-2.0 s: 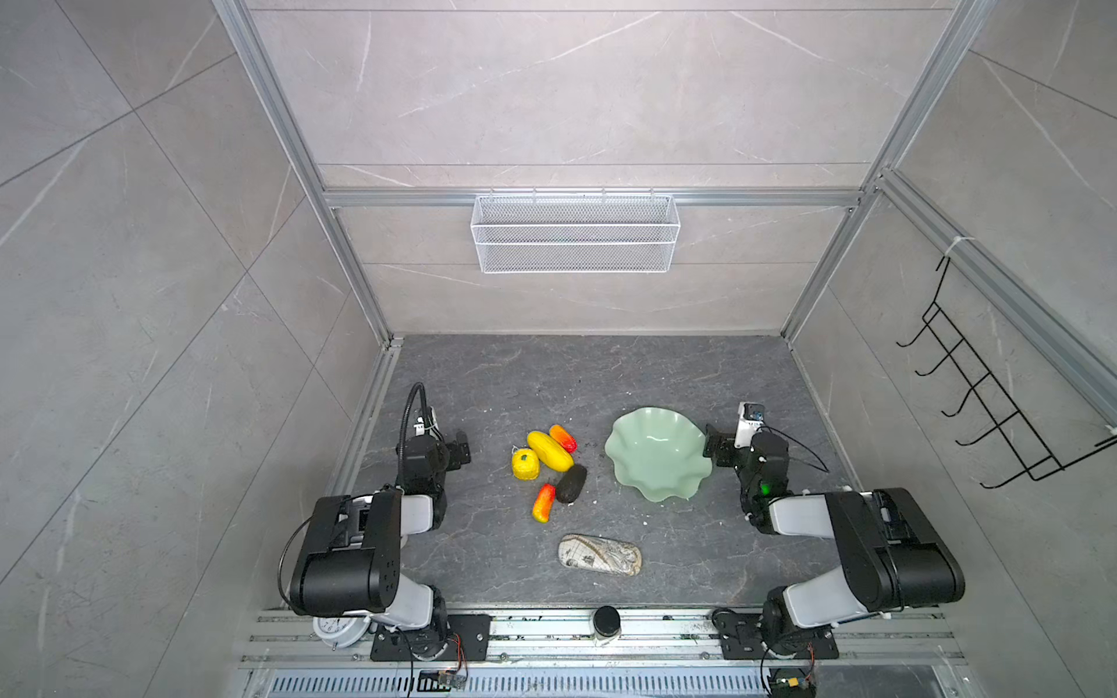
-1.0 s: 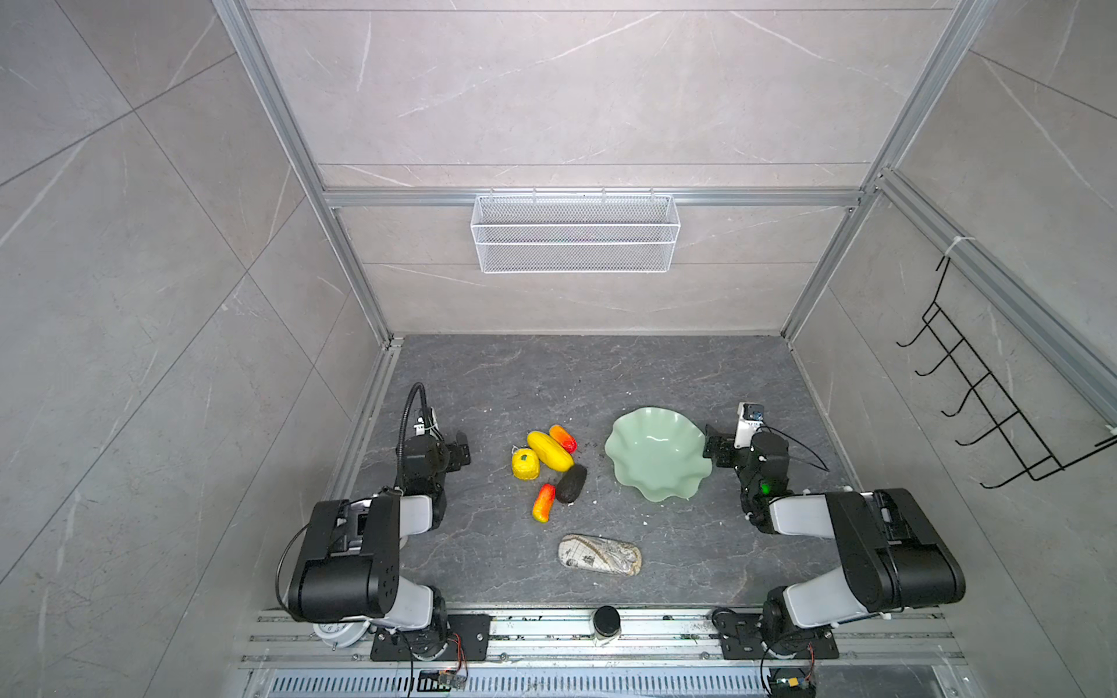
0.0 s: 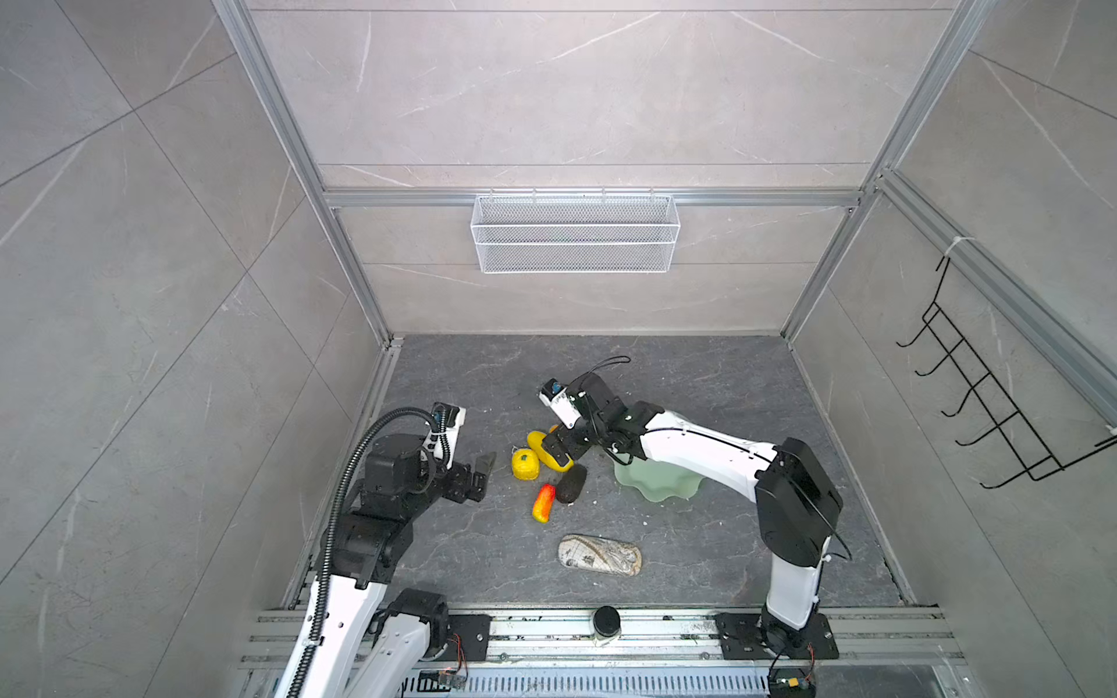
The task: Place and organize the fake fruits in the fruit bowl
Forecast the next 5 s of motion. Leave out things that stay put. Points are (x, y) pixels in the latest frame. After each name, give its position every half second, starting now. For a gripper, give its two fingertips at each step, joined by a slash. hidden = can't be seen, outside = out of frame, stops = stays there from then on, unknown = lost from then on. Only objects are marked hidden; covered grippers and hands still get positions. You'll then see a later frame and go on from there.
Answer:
long yellow fruit: (550, 450) (549, 451) (546, 450) (576, 441) (634, 445) (667, 449) stops
red-orange mango: (562, 438) hidden hidden (562, 438) (562, 438) (562, 438) (562, 438) (562, 438) hidden hidden (627, 408)
right gripper: (562, 464)/(545, 443) (555, 465)/(540, 447) (550, 462)/(538, 447) (579, 454)/(569, 437) (631, 455)/(625, 435) (658, 456)/(654, 434) (649, 457)/(642, 433) (588, 445)/(575, 422) (558, 454)/(548, 435) (560, 450)/(552, 433) (627, 431)/(620, 412)

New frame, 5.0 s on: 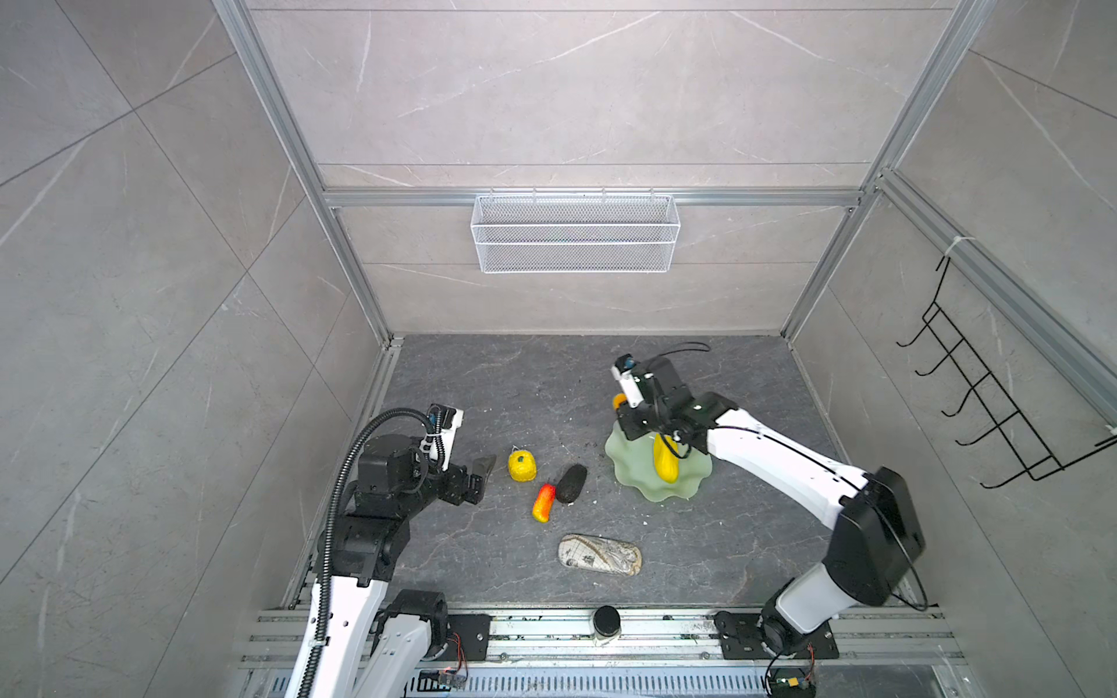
red-orange mango: (627, 408) hidden hidden (682, 461) (682, 461) hidden hidden hidden (682, 461) hidden hidden
dark avocado: (571, 483) (571, 483) (571, 483) (571, 483) (571, 483) (571, 483) (571, 482) (581, 470) (620, 428) (636, 448) (639, 450)
right gripper: (627, 431)/(620, 412) (677, 455)/(674, 435) (677, 459)/(674, 440) (679, 450)/(674, 428) (590, 469)/(578, 443) (564, 492)/(553, 464) (565, 494)/(556, 470) (576, 485)/(567, 462) (614, 445)/(607, 422) (629, 463)/(624, 442) (631, 465)/(627, 443)

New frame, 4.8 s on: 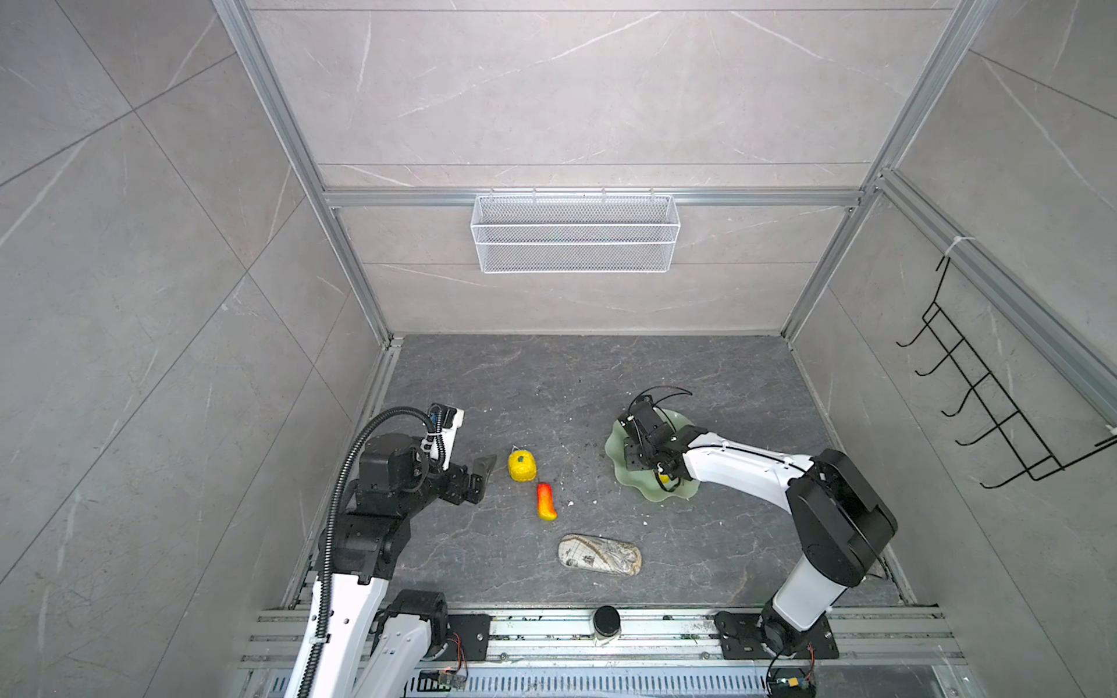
yellow apple: (522, 466) (522, 466) (522, 466) (522, 466) hidden hidden hidden hidden hidden (649, 471) (648, 472)
right gripper: (630, 464)/(627, 443) (630, 466)/(624, 443) (599, 467)/(590, 441) (546, 489)/(531, 463) (523, 489)/(508, 465) (526, 483)/(513, 462) (593, 471)/(582, 448) (643, 477)/(633, 454) (646, 484)/(636, 462) (640, 483)/(630, 458) (628, 473)/(618, 446)

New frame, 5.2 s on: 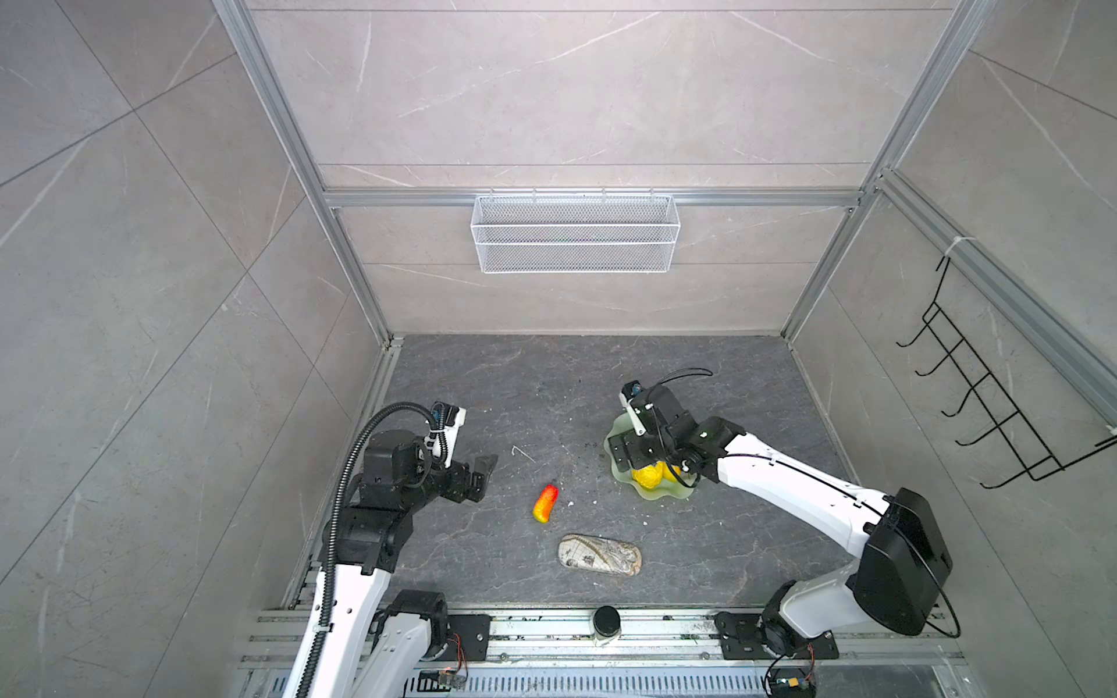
red-yellow mango: (545, 503) (545, 503) (545, 503) (545, 502) (546, 501) hidden (625, 447) stops
left gripper: (485, 480)/(482, 494) (485, 480)/(482, 494) (485, 480)/(482, 494) (485, 480)/(482, 494) (485, 480)/(482, 494) (485, 480)/(482, 494) (485, 480)/(482, 494) (485, 480)/(482, 494) (483, 462)/(480, 475) (478, 447)/(477, 459) (469, 455)/(469, 464)
right gripper: (621, 468)/(611, 440) (589, 486)/(577, 460) (557, 505)/(544, 480) (529, 518)/(515, 494) (534, 515)/(523, 495) (576, 466)/(567, 445) (614, 455)/(609, 436) (614, 457)/(607, 433) (679, 447)/(678, 427) (710, 441)/(714, 426) (709, 447)/(712, 435)

